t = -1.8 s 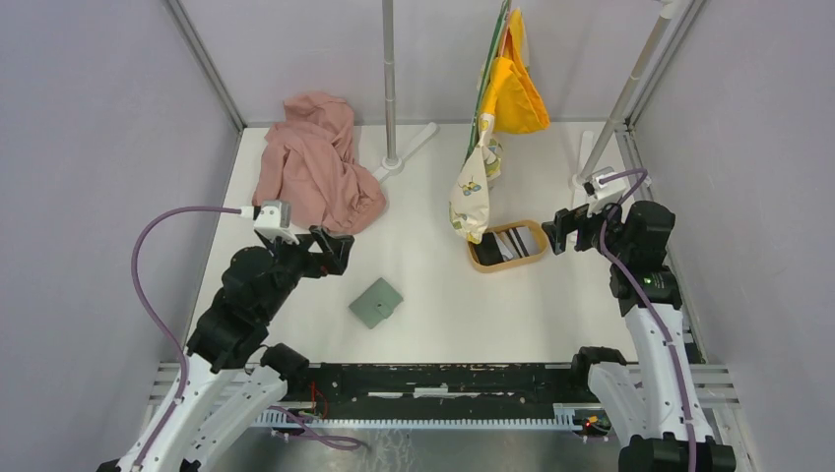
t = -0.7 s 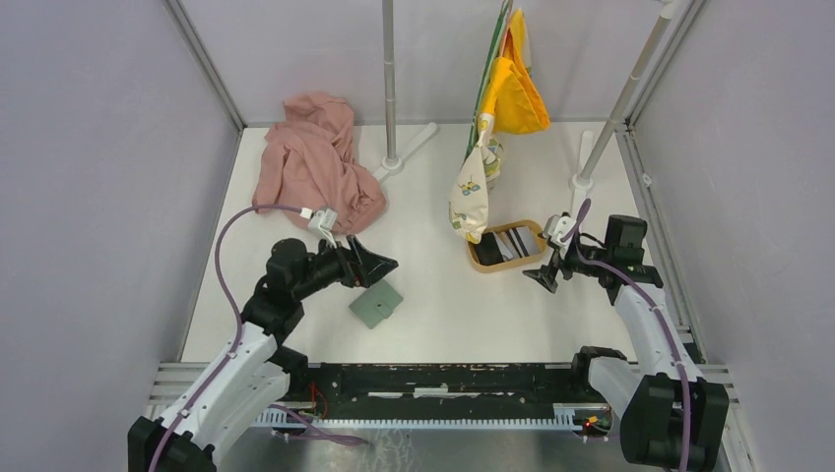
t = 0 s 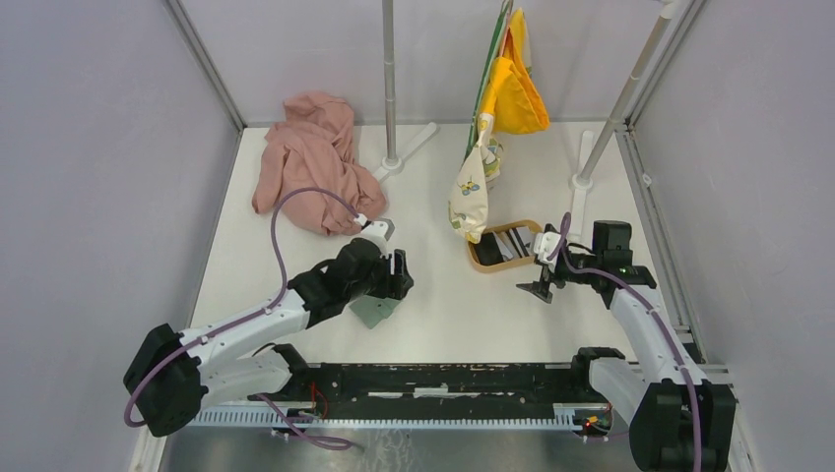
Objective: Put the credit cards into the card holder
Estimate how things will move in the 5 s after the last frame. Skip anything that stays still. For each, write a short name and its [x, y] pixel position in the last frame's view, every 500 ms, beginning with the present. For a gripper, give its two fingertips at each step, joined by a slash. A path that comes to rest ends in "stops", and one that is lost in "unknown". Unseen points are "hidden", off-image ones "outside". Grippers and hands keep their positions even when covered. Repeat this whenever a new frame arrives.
green card holder: [376, 303] [392, 306] [408, 310] [423, 314] [434, 321] [444, 326] [444, 326] [444, 326] [448, 327] [461, 331] [461, 331]
robot's left gripper: [387, 275]/[410, 280] [360, 281]/[384, 283] [378, 289]/[387, 289] [415, 306]/[415, 306] [422, 308]/[436, 308] [398, 298]/[422, 298] [398, 311]/[421, 314] [404, 321]/[425, 324] [428, 320]/[446, 322] [446, 323]/[460, 326] [440, 331]/[456, 333]
robot's right gripper: [516, 284]/[524, 246] [511, 288]/[518, 249] [509, 288]/[515, 250] [499, 304]/[500, 266] [495, 311]/[494, 273] [495, 314]/[492, 275] [495, 314]/[492, 276] [495, 314]/[492, 276] [489, 323]/[484, 291] [480, 324]/[479, 320] [480, 321]/[479, 318]

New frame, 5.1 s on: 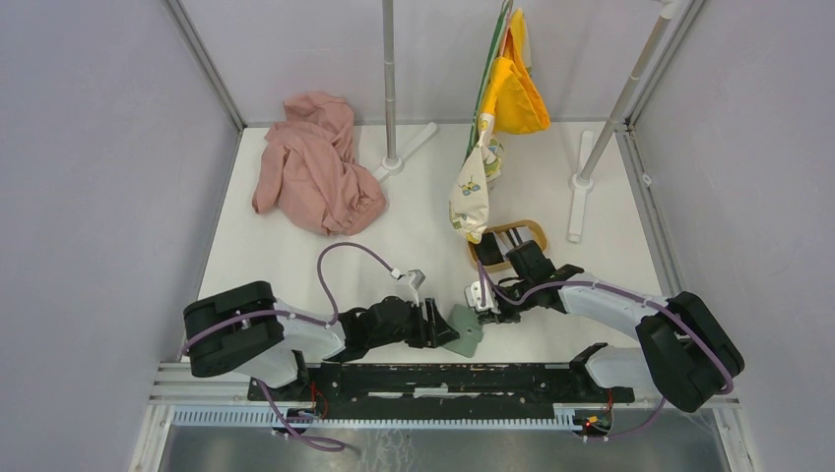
green card holder: [462, 331] [466, 332] [463, 323] [466, 314] stops
robot's left gripper: [442, 334]/[457, 335] [455, 338]/[461, 337] [454, 331]/[454, 331] [465, 318]/[465, 318] [465, 315]/[465, 315] [470, 313]/[470, 313] [455, 315]/[459, 314] [431, 314]/[454, 314] [451, 315]/[481, 323] [445, 316]/[476, 326] [444, 316]/[471, 324]
robot's right gripper: [480, 321]/[479, 318] [480, 321]/[479, 318] [485, 313]/[480, 296] [482, 321]/[477, 301] [478, 319]/[474, 300] [475, 308]/[475, 306] stops

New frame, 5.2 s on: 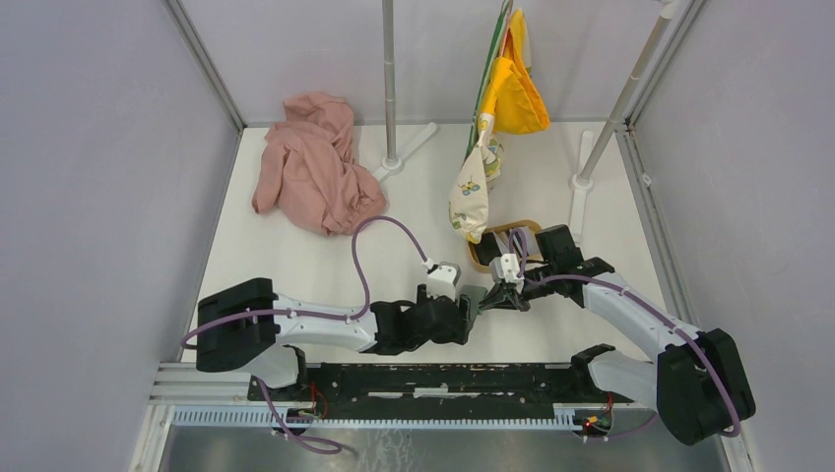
green card holder: [467, 308] [470, 304] [472, 301] [475, 299] [476, 297] [477, 297] [477, 296] [478, 295] [478, 295] [475, 297] [467, 304]
robot's left gripper: [446, 315]/[470, 322] [445, 310]/[462, 315] [441, 301]/[462, 313] [449, 298]/[467, 312] [457, 301]/[474, 320] [456, 298]/[471, 313] [456, 293]/[470, 306] [456, 291]/[471, 306] [466, 290]/[471, 294] [463, 291]/[463, 291] [446, 316]/[446, 316]

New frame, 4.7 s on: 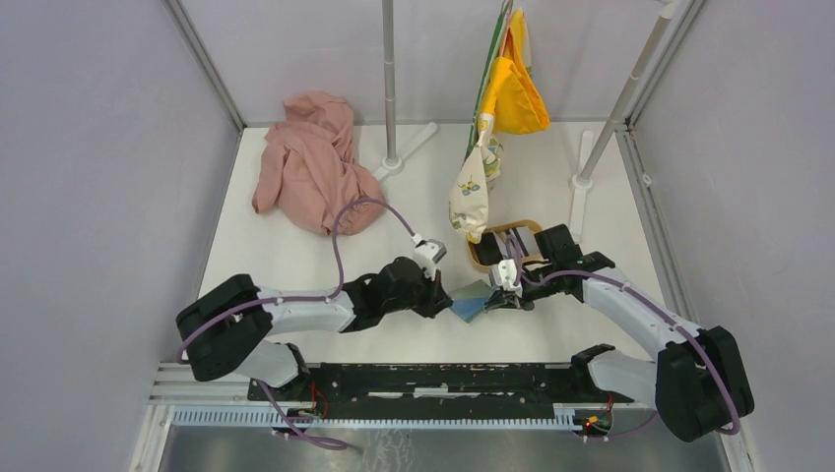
green card holder: [472, 300] [462, 308] [464, 305] [474, 308] [483, 310] [486, 310] [481, 310] [475, 309] [452, 301] stops
robot's left gripper: [451, 302]/[451, 302] [437, 317]/[437, 317] [440, 317]/[440, 317] [444, 319]/[444, 319] [458, 324]/[461, 322] [441, 325]/[456, 325] [438, 306]/[467, 317] [440, 296]/[459, 302] [422, 303]/[422, 303] stops
robot's right gripper: [484, 305]/[484, 305] [486, 303]/[486, 302] [488, 302]/[487, 285] [480, 310]/[477, 292] [474, 303]/[474, 298] [471, 310]/[471, 304] [466, 311]/[466, 306] [465, 308]/[466, 307] [474, 298]/[474, 291] [472, 309]/[471, 296] [466, 300]/[472, 288]

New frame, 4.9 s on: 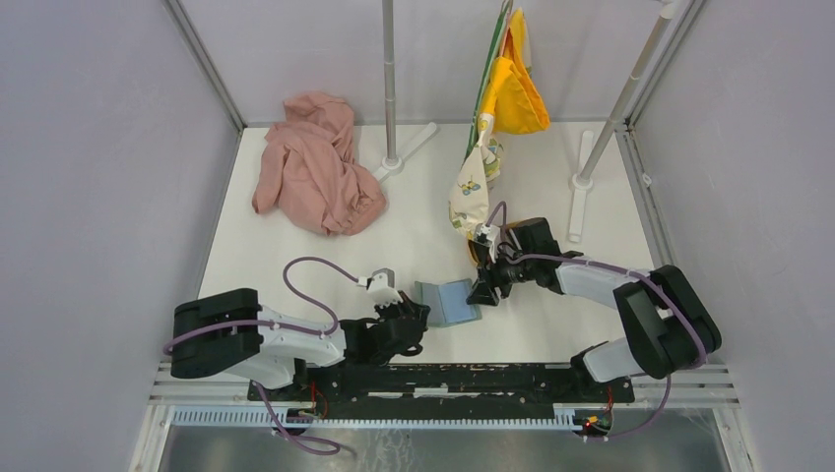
green card holder: [447, 303] [450, 303] [453, 303] [459, 304] [459, 306] [459, 309] [462, 309] [483, 307] [479, 308] [475, 310] [471, 314]
robot's left gripper: [427, 306]/[427, 306] [430, 306]/[430, 306] [434, 305]/[434, 305] [442, 306]/[442, 306] [442, 315]/[452, 312] [446, 317]/[451, 316] [440, 316]/[444, 316] [467, 301]/[467, 301] [462, 300]/[462, 300] [456, 300]/[456, 300] [443, 311]/[443, 311]
robot's right gripper: [467, 300]/[472, 288] [466, 300]/[471, 293] [462, 306]/[466, 299] [458, 312]/[461, 304] [457, 309]/[459, 301] [455, 310]/[455, 304] [455, 314]/[455, 310] [474, 292]/[472, 279] [481, 320]/[478, 311] [480, 317]/[477, 310] [475, 312]/[473, 306]

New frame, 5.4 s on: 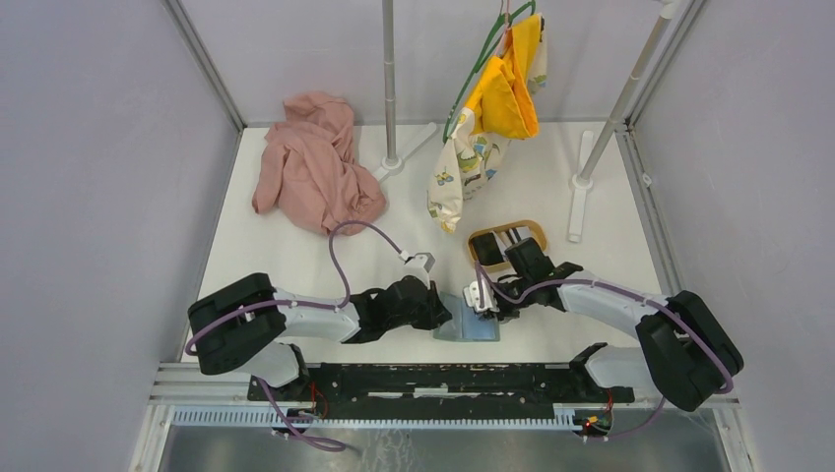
robot's left gripper: [449, 314]/[449, 314] [428, 311]/[439, 310] [420, 302]/[429, 303] [450, 286]/[452, 287] [415, 258]/[440, 266] [407, 241]/[439, 257] [396, 247]/[428, 266] [389, 245]/[421, 264] stops
robot's right gripper: [479, 318]/[477, 311] [480, 314]/[478, 308] [477, 315]/[475, 308] [481, 294]/[479, 284] [497, 236]/[512, 212] [510, 241]/[533, 226] [511, 244]/[532, 231] [513, 240]/[527, 232] [514, 239]/[522, 236] [507, 245]/[525, 231] [512, 244]/[531, 230]

